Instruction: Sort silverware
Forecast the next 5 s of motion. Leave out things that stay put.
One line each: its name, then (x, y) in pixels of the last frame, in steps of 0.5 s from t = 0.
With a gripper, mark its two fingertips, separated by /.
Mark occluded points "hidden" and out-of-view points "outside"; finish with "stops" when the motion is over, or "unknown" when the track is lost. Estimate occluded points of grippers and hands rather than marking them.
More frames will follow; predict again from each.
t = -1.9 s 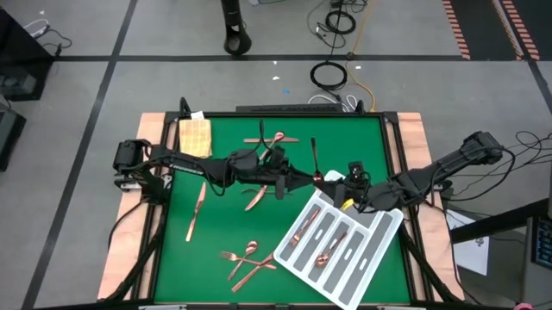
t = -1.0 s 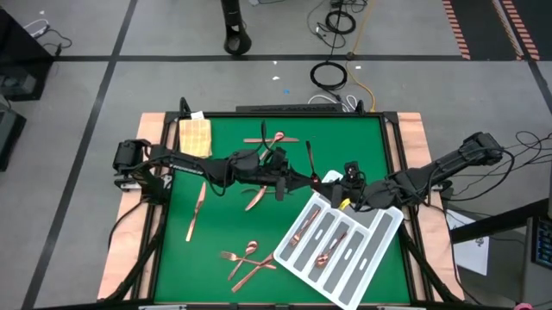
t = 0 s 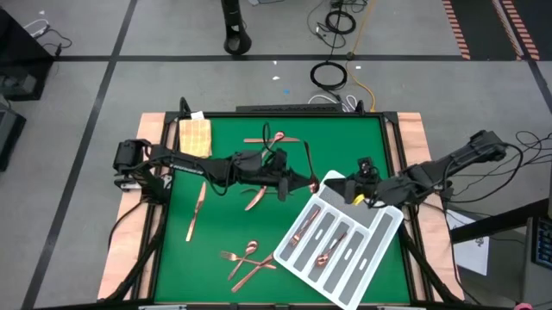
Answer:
large copper spoon: (311, 171) (312, 180) (313, 189) (314, 199) (321, 220) (328, 241) (329, 248) stops
robot's left gripper: (313, 182)/(313, 182) (312, 187)/(312, 187) (310, 199)/(310, 199) (312, 211)/(312, 211) (327, 240)/(327, 240) (323, 259)/(323, 259) (321, 255)/(321, 255) (321, 256)/(322, 257) (333, 254)/(335, 256) (306, 177)/(307, 180) (273, 166)/(273, 169)
robot's right gripper: (325, 182)/(327, 180) (338, 176)/(340, 175) (352, 166)/(353, 165) (372, 154)/(373, 153) (372, 154)/(373, 153) (372, 155)/(374, 153) stops

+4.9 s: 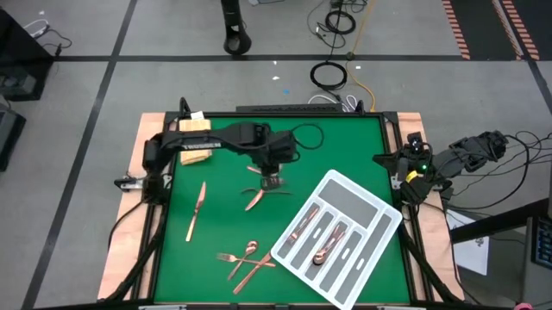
robot's left gripper: (276, 166)/(276, 169) (270, 162)/(270, 165) (266, 168)/(265, 170) (266, 171)/(266, 174) (272, 172)/(271, 174) (269, 166)/(268, 168) (261, 157)/(261, 160) (263, 168)/(262, 172) (266, 170)/(263, 178) stops

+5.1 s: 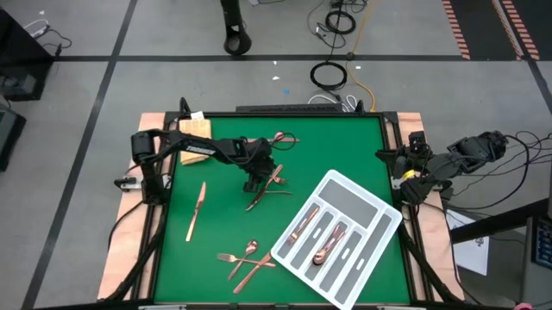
copper fork: (267, 176) (268, 174) (273, 176) (281, 189) (293, 212) (295, 222) (298, 225) (303, 227) (299, 226) (301, 226) (315, 219)
robot's left gripper: (268, 172)/(266, 179) (267, 173)/(267, 174) (269, 166)/(269, 167) (285, 188)/(284, 188) (300, 209)/(300, 209) (294, 222)/(294, 221) (296, 224)/(295, 224) (311, 222)/(310, 222) (305, 223)/(305, 223) (306, 225)/(305, 225) (323, 221)/(323, 221)
robot's right gripper: (374, 154)/(376, 152) (374, 154)/(376, 152) (374, 154)/(376, 152) (373, 158)/(375, 156) (373, 161)/(374, 158) (373, 161)/(374, 158) (373, 161)/(374, 158) (372, 163)/(374, 160) (373, 165)/(374, 162) (373, 165)/(375, 162) (362, 183)/(364, 179)

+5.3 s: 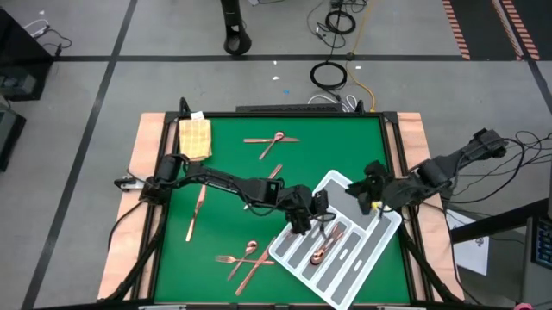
copper fork: (323, 216) (326, 218) (331, 223) (332, 217) (328, 213) (316, 213) (305, 213) (303, 215) (304, 219) stops
robot's left gripper: (326, 212)/(326, 212) (331, 217)/(331, 217) (336, 219)/(336, 219) (337, 212)/(337, 212) (331, 200)/(330, 200) (303, 190)/(303, 192) (278, 182)/(277, 184) (272, 189)/(271, 190) (272, 189)/(272, 191) (272, 189)/(272, 191) (270, 212)/(270, 214)
robot's right gripper: (344, 190)/(346, 187) (329, 200)/(330, 199) (327, 199)/(328, 197) (327, 199)/(327, 199) (329, 194)/(329, 194) (330, 184)/(330, 184) (309, 191)/(309, 191) (303, 202)/(303, 202) (303, 205)/(303, 205) (308, 210)/(313, 208) (326, 198)/(332, 195)

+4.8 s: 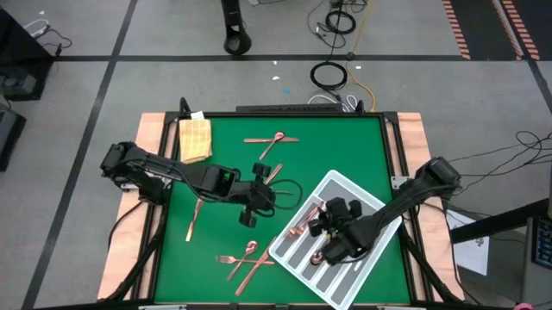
robot's left gripper: (274, 196)/(273, 197) (243, 241)/(243, 243) (236, 255)/(236, 257) (261, 269)/(262, 270) (255, 270)/(256, 271) (254, 270)/(255, 271) (250, 269)/(252, 275) (255, 272)/(260, 278) (258, 270)/(264, 276) (255, 268)/(261, 274) (254, 271)/(259, 277)
robot's right gripper: (318, 206)/(324, 204) (343, 190)/(349, 185) stops

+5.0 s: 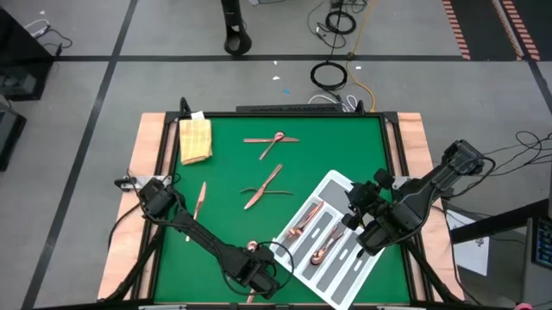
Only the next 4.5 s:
copper knife: (261, 272) (257, 269) (256, 265) stops
robot's left gripper: (254, 271)/(259, 277) (253, 271)/(253, 272) (253, 265)/(253, 265) (249, 259)/(249, 259) (245, 258)/(245, 258) (210, 250)/(210, 250) (208, 251)/(208, 251) (208, 251)/(208, 251) (209, 251)/(209, 251) (212, 248)/(212, 248)
robot's right gripper: (346, 190)/(351, 183) (346, 190)/(351, 183) (346, 190)/(351, 183) (343, 192)/(347, 185) (318, 209)/(320, 197) (278, 242)/(275, 228) (251, 270)/(245, 257) (252, 274)/(245, 263) (250, 264)/(243, 255) (255, 268)/(248, 259)

